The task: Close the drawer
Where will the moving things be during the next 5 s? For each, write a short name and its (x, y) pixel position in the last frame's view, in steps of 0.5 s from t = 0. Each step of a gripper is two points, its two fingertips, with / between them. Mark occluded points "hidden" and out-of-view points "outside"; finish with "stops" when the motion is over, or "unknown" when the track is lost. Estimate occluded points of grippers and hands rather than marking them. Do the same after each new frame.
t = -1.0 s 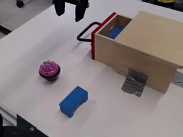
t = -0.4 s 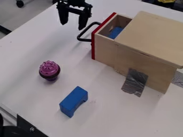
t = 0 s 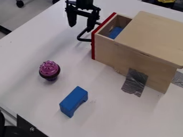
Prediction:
wooden drawer with red front and black handle: (120, 42) (120, 42) (120, 42) (129, 45) (132, 46) (134, 47) (139, 49) (144, 51) stops
black robot gripper: (72, 27)/(89, 32) (80, 26)/(98, 31) (84, 26)/(101, 31) (93, 32)/(110, 33) (96, 35)/(112, 35) (97, 36)/(114, 35) (102, 38)/(118, 36) (105, 39)/(122, 37) (103, 37)/(120, 37) (94, 30)/(111, 32) (85, 23)/(102, 26)

